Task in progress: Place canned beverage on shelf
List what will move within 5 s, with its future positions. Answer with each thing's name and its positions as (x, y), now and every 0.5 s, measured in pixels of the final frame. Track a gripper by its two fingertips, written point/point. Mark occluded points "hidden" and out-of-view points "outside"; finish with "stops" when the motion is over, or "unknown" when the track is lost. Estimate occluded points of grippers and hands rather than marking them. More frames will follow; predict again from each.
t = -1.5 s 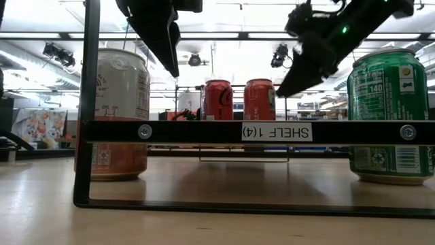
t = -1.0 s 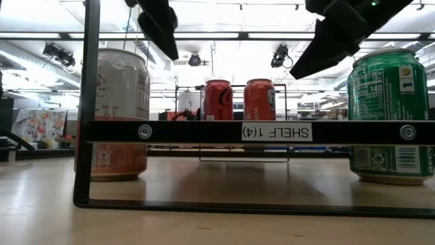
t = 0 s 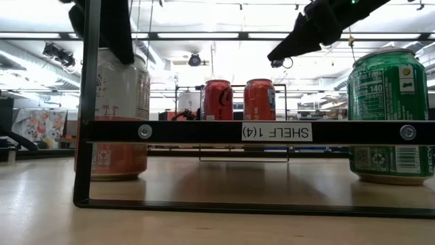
white and pink can: (113, 114) (122, 117) (130, 120) (139, 122) (164, 112) (188, 102) (212, 95) (213, 93) (212, 98) stops
robot's left gripper: (125, 81)/(132, 66) (125, 93)/(125, 87) (145, 96)/(124, 97) (161, 97)/(132, 100) (185, 66)/(163, 67) (209, 59)/(197, 59) (214, 77)/(214, 70) (215, 76)/(217, 67) (215, 74)/(216, 67) (219, 72)/(215, 69) (224, 61)/(222, 57)
robot's right gripper: (269, 58)/(272, 55) (273, 64)/(276, 63) (278, 62)/(273, 65) (284, 58)/(275, 63) (295, 46)/(289, 56) (297, 44)/(293, 55) stops

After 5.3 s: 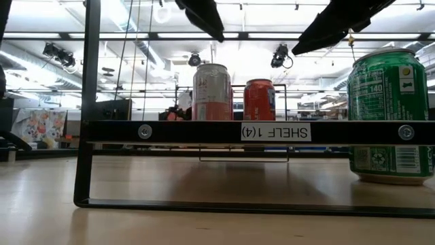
robot's left gripper: (224, 41)/(223, 32) (205, 49)/(208, 34) (204, 71)/(216, 65) (191, 75)/(196, 75) (185, 75)/(184, 76) (188, 91)/(199, 88) (194, 89)/(200, 90) (188, 86)/(191, 88) (194, 89)/(212, 81) (208, 95)/(231, 85) (210, 100)/(230, 91)
robot's right gripper: (298, 41)/(293, 53) (297, 39)/(292, 51) (297, 39)/(291, 51) (297, 39)/(292, 51) (297, 39)/(292, 51) (297, 38)/(292, 51) (297, 38)/(292, 51) (297, 38)/(292, 51) (295, 30)/(289, 46) stops

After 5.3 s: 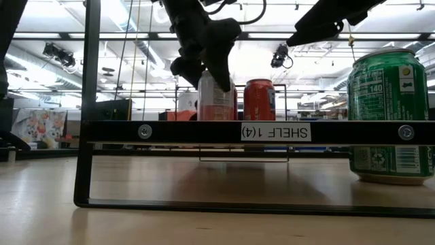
robot's left gripper: (211, 99)/(228, 92) (206, 96)/(214, 90) (212, 93)/(213, 87) (212, 93)/(215, 90) (222, 75)/(224, 74) (203, 54)/(210, 47) (181, 68)/(181, 72) (174, 77)/(168, 82) (197, 77)/(203, 77) (195, 65)/(200, 78) (186, 76)/(186, 80)
robot's right gripper: (295, 29)/(288, 44) (295, 29)/(288, 44) (297, 35)/(289, 49) (296, 35)/(288, 50) (296, 36)/(288, 50) (297, 38)/(289, 51) (298, 34)/(288, 48) (295, 21)/(285, 39) (297, 25)/(287, 41) stops

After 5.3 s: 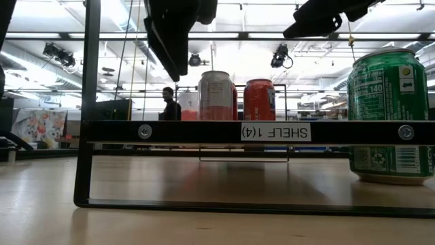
robot's left gripper: (178, 82)/(185, 76) (204, 60)/(221, 58) (208, 69)/(222, 73) (204, 68)/(215, 74) (209, 75)/(227, 71) (211, 79)/(227, 81) (214, 73)/(225, 74) (202, 64)/(219, 59) (199, 83)/(216, 85) (187, 84)/(199, 95) (195, 93)/(214, 92)

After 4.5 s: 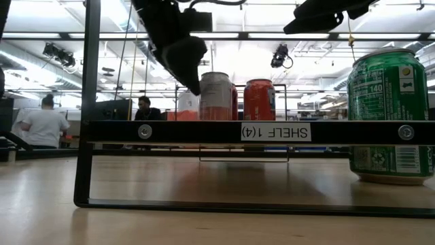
robot's left gripper: (187, 84)/(199, 95) (195, 93)/(214, 92) (208, 94)/(228, 89) (211, 93)/(227, 89) (215, 90)/(224, 88) (216, 92)/(224, 88) (210, 90)/(219, 86) (193, 62)/(195, 48) (60, 24)/outside outside outside
robot's right gripper: (294, 16)/(285, 32) (293, 12)/(284, 29) (293, 12)/(284, 29) (293, 12)/(284, 29) (293, 12)/(284, 29) (293, 12)/(284, 29) (293, 11)/(284, 29) (297, 11)/(285, 30) (295, 6)/(282, 23) (296, 2)/(278, 17) (305, 8)/(281, 23)

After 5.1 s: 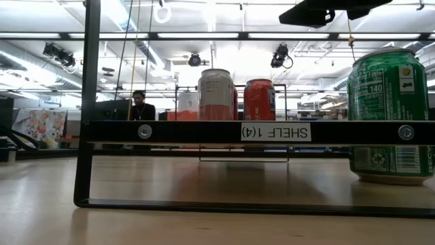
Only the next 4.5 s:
light green can: hidden hidden hidden (11, 112) (34, 114) (71, 114) (103, 119) stops
robot's left gripper: outside outside outside outside/(10, 67) (29, 77)/(26, 71) (83, 74)/(57, 67) (108, 78)/(82, 76) (121, 62)/(118, 49) (125, 65)/(131, 42) (119, 78)/(142, 61)
robot's right gripper: (305, 5)/(280, 21) outside/(280, 16) (307, 1)/(280, 18) (307, 1)/(281, 18) outside/(288, 17) outside/(291, 24) (310, 0)/(291, 32) (303, 8)/(288, 32) (302, 8)/(287, 30) (300, 8)/(286, 28)

